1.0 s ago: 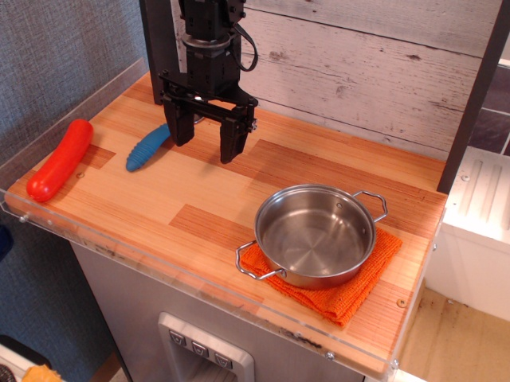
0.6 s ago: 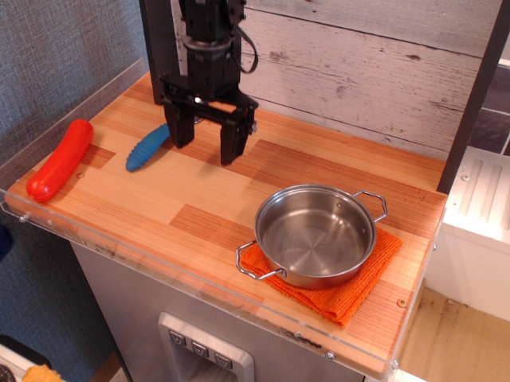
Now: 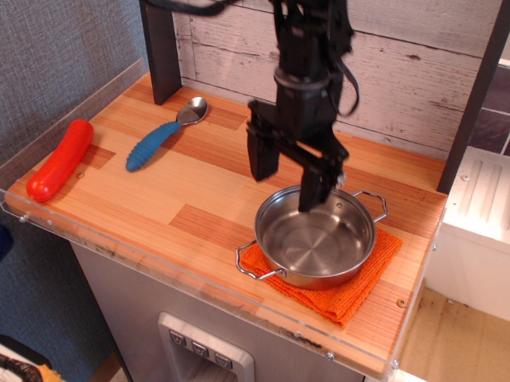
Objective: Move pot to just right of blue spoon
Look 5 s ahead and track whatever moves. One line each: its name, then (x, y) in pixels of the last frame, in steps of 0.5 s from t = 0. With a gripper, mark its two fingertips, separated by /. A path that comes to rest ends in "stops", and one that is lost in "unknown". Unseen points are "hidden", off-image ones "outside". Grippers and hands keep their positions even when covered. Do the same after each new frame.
steel pot: (315, 236) (315, 236) (320, 241) (332, 233) (291, 152) (250, 141) (248, 135) (236, 134) (231, 135) stops
black robot gripper: (264, 177)/(309, 209) (250, 201)/(289, 231) (261, 224)/(276, 236) (273, 210)/(284, 220) (235, 146)/(246, 154) (201, 141)/(212, 146) (200, 137)/(210, 142) (187, 134)/(201, 140) (171, 130)/(205, 137) (172, 114)/(222, 127) (183, 129)/(233, 146)

